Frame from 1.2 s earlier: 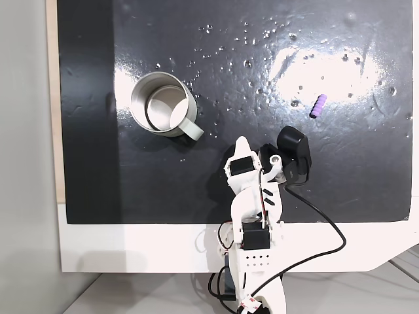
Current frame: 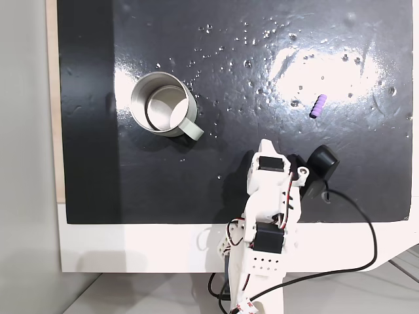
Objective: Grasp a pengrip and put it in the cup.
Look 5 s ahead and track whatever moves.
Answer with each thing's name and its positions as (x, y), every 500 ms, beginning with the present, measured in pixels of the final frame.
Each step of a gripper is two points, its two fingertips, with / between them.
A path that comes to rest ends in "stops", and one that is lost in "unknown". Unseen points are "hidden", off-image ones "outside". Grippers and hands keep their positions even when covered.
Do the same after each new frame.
gripper: (269, 143)/(269, 143) (306, 123)/(306, 123) (336, 111)/(336, 111) (336, 105)/(329, 95) (330, 107)/(316, 98) (325, 112)/(308, 105) (326, 108)/(315, 104) (320, 116)/(320, 115) (286, 111)/(286, 110) (213, 115)/(212, 115) (168, 108)/(168, 108)

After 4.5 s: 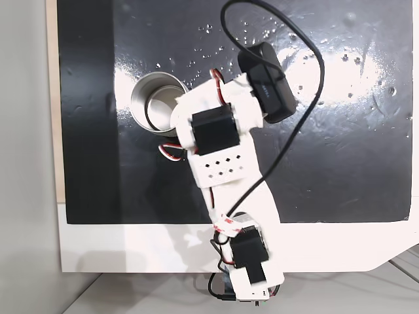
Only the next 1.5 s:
gripper: (213, 115)/(212, 115) (168, 108)/(168, 108) (162, 106)/(150, 89) unknown

